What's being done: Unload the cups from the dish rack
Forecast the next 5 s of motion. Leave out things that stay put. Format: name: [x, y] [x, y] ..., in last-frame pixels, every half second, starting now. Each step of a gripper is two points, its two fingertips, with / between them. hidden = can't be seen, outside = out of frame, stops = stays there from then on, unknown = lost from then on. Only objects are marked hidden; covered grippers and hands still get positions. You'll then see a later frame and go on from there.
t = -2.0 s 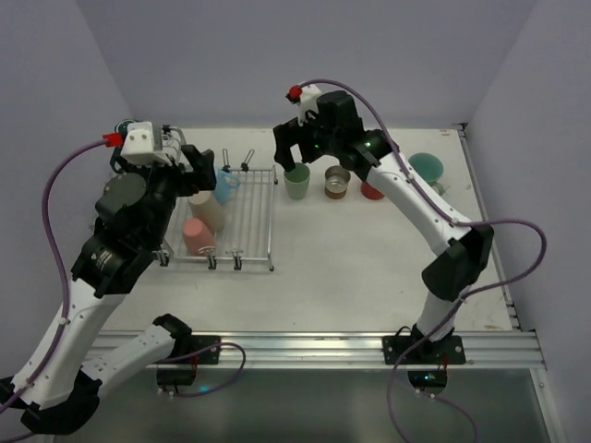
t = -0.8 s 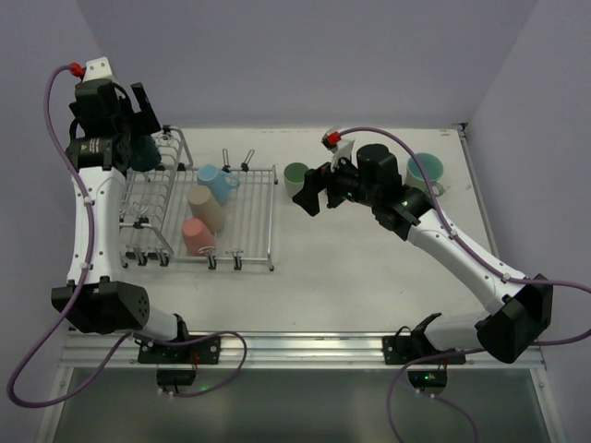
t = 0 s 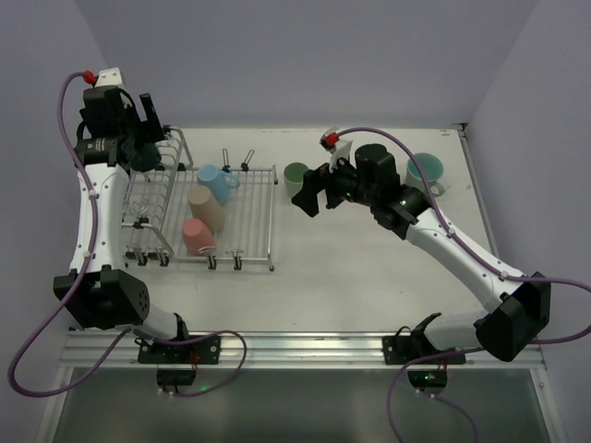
dark teal mug: [145, 154] [147, 154] [146, 153] [153, 147] [196, 156] [230, 178] [241, 185] [272, 202] [345, 205] [407, 218] [413, 215]
robot's left gripper: [118, 138]/[155, 129] [122, 141]/[154, 133] [120, 141]/[152, 131] [122, 134]/[153, 122] [181, 144]/[202, 137] [216, 164]/[228, 164] [236, 175]/[245, 175] [247, 175]/[257, 179] [241, 183]/[258, 198] [239, 208]/[261, 228] [232, 209]/[258, 225]
robot's right gripper: [293, 199]/[317, 182] [293, 200]/[316, 183] [287, 199]/[309, 184] [275, 193]/[292, 183] [261, 200]/[268, 189] [248, 200]/[253, 191] [241, 193]/[242, 190] [265, 209]/[265, 208] [326, 201]/[328, 201] [401, 207]/[405, 208] [398, 211]/[402, 211]

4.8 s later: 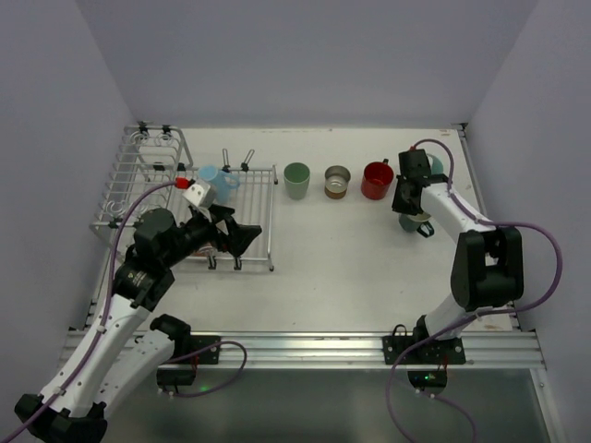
pink cup: [198, 236] [198, 236] [198, 236] [198, 236] [198, 236] [206, 233] [223, 226] [249, 206] [280, 214] [303, 209] [354, 212]
robot's left gripper: [236, 211]/[260, 228] [224, 212]/[252, 223] [192, 211]/[226, 213] [181, 234]/[214, 225] [178, 230]/[209, 219] [191, 226]/[214, 218] [205, 214]/[227, 208] [231, 197]/[250, 195] [263, 206]/[273, 208] [267, 205]/[283, 211] [232, 196]/[263, 206]
robot's right gripper: [400, 210]/[403, 210] [395, 207]/[408, 210] [393, 175]/[425, 183] [359, 198]/[385, 198] [342, 211]/[364, 207] [342, 213]/[364, 208] [336, 215]/[356, 210] [303, 233]/[315, 225] [289, 230]/[298, 223] [295, 215]/[295, 215] [343, 208]/[344, 208]

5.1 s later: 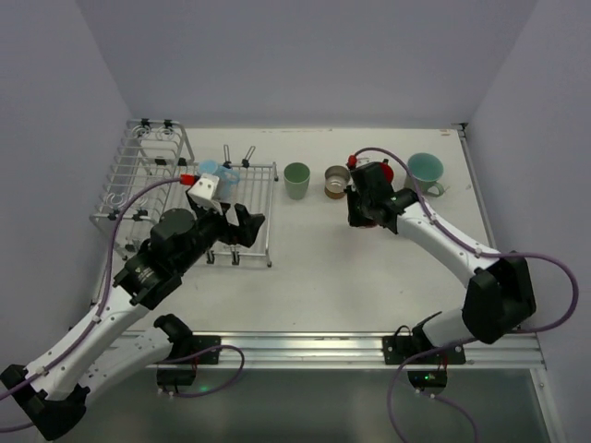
beige cup: hidden hidden hidden hidden hidden hidden hidden [232, 198] [268, 200] [290, 204] [307, 197]
robot's left gripper: [232, 205]/[263, 216] [219, 210]/[252, 221] [209, 213]/[244, 219] [199, 213]/[233, 208] [182, 206]/[214, 195] [186, 197]/[216, 187] [191, 191]/[214, 185] [206, 184]/[231, 178] [246, 186]/[263, 186] [269, 194]/[280, 197] [255, 189]/[278, 194]
robot's right gripper: [350, 218]/[352, 218] [357, 223]/[358, 223] [347, 217]/[373, 212] [345, 210]/[374, 205] [338, 211]/[365, 204] [334, 214]/[360, 207] [332, 216]/[357, 208] [320, 217]/[339, 209] [300, 217]/[311, 210] [297, 216]/[299, 213] [306, 207]/[306, 206]

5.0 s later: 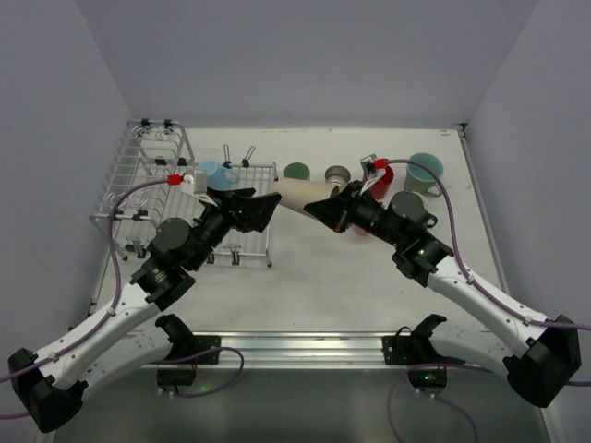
beige cup: [306, 197] [325, 195] [332, 205] [331, 214] stops
robot's left gripper: [255, 188]/[278, 194] [215, 204]/[248, 209] [209, 213]/[244, 219] [214, 215]/[249, 219] [223, 204]/[258, 206] [209, 187]/[241, 177] [204, 178]/[233, 164] [198, 177]/[225, 162] [195, 176]/[221, 161] [199, 171]/[219, 160] [198, 170]/[220, 160]
robot's right gripper: [306, 207]/[306, 206] [318, 201]/[319, 201] [321, 215]/[322, 215] [316, 222]/[324, 218] [307, 200]/[334, 189] [316, 226]/[338, 212] [308, 248]/[323, 229] [307, 261]/[316, 240] [307, 265]/[314, 243] [307, 265]/[314, 243] [301, 247]/[312, 230]

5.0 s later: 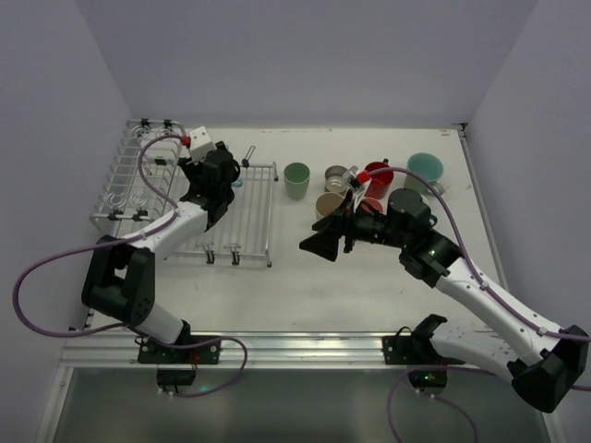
light blue mug: [221, 178] [232, 184] [246, 225] [276, 316] [313, 378] [331, 394] [331, 396] [323, 375] [314, 341] [309, 315] [307, 326]
robot's left gripper: [198, 169]/[220, 159] [205, 174]/[227, 165] [222, 179]/[237, 180] [235, 180]/[235, 180] [243, 202]/[243, 202] [243, 215]/[243, 215] [252, 238]/[256, 241] [254, 267]/[260, 274] [254, 277]/[264, 288] [269, 276]/[282, 289] [303, 284]/[317, 314]
robot's right gripper: [301, 245]/[311, 228] [290, 204]/[304, 202] [278, 192]/[287, 197] [264, 208]/[269, 211] [281, 302]/[299, 285] [337, 374]/[361, 353] [339, 397]/[357, 370] [333, 410]/[349, 379] [310, 349]/[335, 331] [304, 314]/[329, 296] [344, 296]/[359, 282]

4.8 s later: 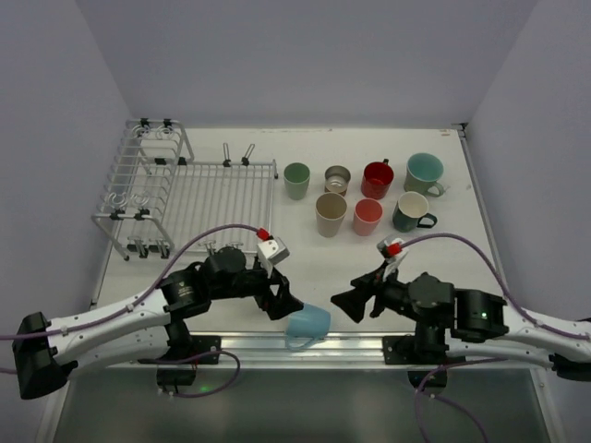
light blue mug: [307, 326] [307, 326] [308, 326] [308, 327] [313, 307] [313, 261] [307, 243] [304, 234] [306, 234] [305, 237] [309, 252]
robot's left gripper: [289, 281]/[303, 305] [311, 298]/[321, 331] [302, 305]/[310, 337] [301, 311]/[308, 339] [307, 289]/[320, 317] [308, 244]/[331, 264] [301, 235]/[321, 246] [303, 224]/[312, 227] [313, 230]/[317, 227] [317, 233]/[317, 228] [296, 234]/[304, 234]
robot's right gripper: [331, 298]/[348, 284] [349, 300]/[365, 286] [351, 303]/[366, 290] [350, 306]/[364, 292] [355, 296]/[365, 284] [333, 294]/[349, 282] [317, 289]/[326, 275] [308, 276]/[318, 261] [311, 254]/[327, 239] [310, 233]/[313, 231] [317, 241]/[319, 239]

